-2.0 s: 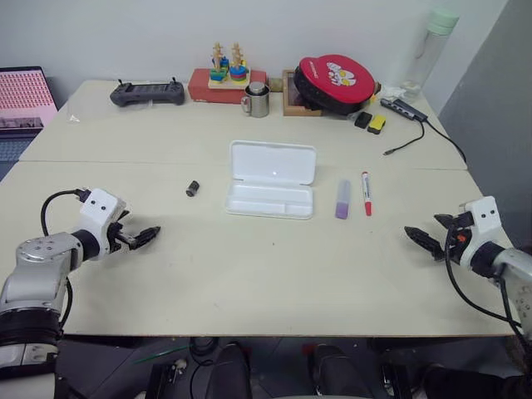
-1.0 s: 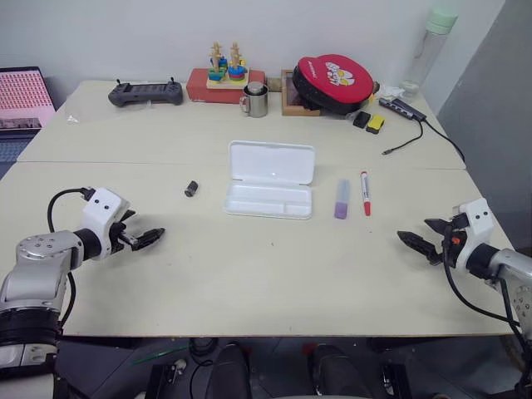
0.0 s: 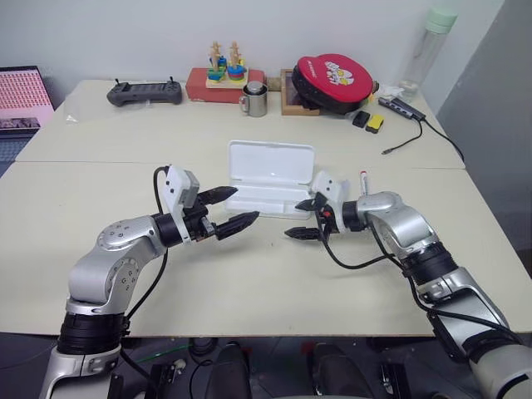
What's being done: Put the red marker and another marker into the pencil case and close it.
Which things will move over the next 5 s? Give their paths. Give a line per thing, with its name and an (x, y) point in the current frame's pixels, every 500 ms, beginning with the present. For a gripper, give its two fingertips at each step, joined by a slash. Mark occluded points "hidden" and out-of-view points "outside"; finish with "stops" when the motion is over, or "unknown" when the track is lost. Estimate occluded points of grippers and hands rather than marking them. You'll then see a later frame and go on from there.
white plastic pencil case: (271, 180) (270, 191) (269, 202) (267, 209) stops
red and white marker: (366, 194) (366, 194) (366, 194) (366, 194) (366, 194) (366, 194) (366, 191) (308, 166) (274, 198) (268, 222) (269, 220)
left gripper: (259, 214)/(238, 190) (255, 209)/(233, 186) (250, 205)/(228, 183) (262, 220)/(243, 194) (292, 218)/(277, 187) (302, 211)/(288, 179) (307, 193)/(288, 162) (248, 216)/(230, 188) (230, 224)/(210, 197) (230, 221)/(209, 194) (284, 207)/(265, 175)
right gripper: (284, 233)/(294, 207) (283, 238)/(289, 222) (282, 243)/(284, 237) (278, 250)/(279, 239) (338, 195)/(363, 179) (354, 205)/(380, 200) (367, 208)/(373, 205) (317, 182)/(323, 176) (285, 208)/(290, 196) (274, 226)/(278, 208) (327, 162)/(357, 148)

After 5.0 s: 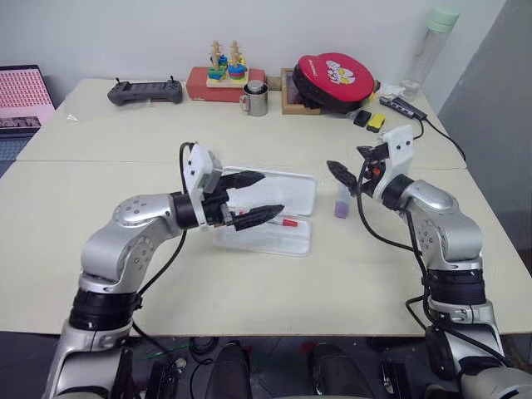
purple highlighter: (343, 199) (343, 199) (343, 199) (344, 177) (274, 147) (248, 228) (247, 239) (249, 239) stops
small black eraser: hidden (192, 189) (192, 189) (190, 189) (183, 191) (191, 187) (191, 187) (192, 187) (195, 183) (198, 169) (200, 155)
left gripper: (284, 207)/(265, 175) (305, 199)/(286, 168) (306, 195)/(285, 164) (285, 201)/(264, 171) (211, 229)/(187, 205) (195, 239)/(169, 214) (194, 222)/(165, 201) (190, 189)/(157, 180) (207, 189)/(180, 183) (206, 171)/(188, 167) (206, 153)/(196, 152)
right gripper: (327, 162)/(357, 148) (322, 201)/(350, 197) (331, 206)/(347, 204) (341, 191)/(351, 186) (278, 165)/(288, 154) (257, 239)/(262, 223) (249, 239)/(256, 211) (232, 206)/(245, 168) (232, 181)/(251, 143) (244, 175)/(265, 138) (256, 169)/(278, 133)

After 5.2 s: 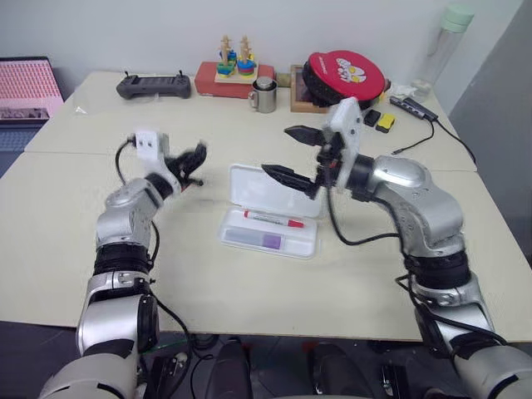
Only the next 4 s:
white plastic pencil case: (265, 212) (265, 212) (265, 212) (265, 212) (265, 212) (265, 212) (264, 216) (260, 233) (258, 234)
small black eraser: (201, 150) (253, 177) (289, 233) (289, 238) (288, 243) (288, 247) (288, 247) hidden hidden
left gripper: (205, 146)/(199, 145) (261, 178)/(256, 175) (299, 233)/(296, 228) (272, 218)/(262, 206) (245, 203)/(228, 184) (220, 189)/(198, 165) (212, 180)/(187, 157) (222, 192)/(199, 167) (224, 201)/(202, 177)
right gripper: (261, 166)/(283, 131) (293, 195)/(315, 160) (312, 216)/(333, 183) (305, 190)/(320, 167) (299, 163)/(307, 151) (292, 148)/(294, 144) (279, 182)/(282, 178) (272, 224)/(275, 219) (273, 228)/(275, 224)

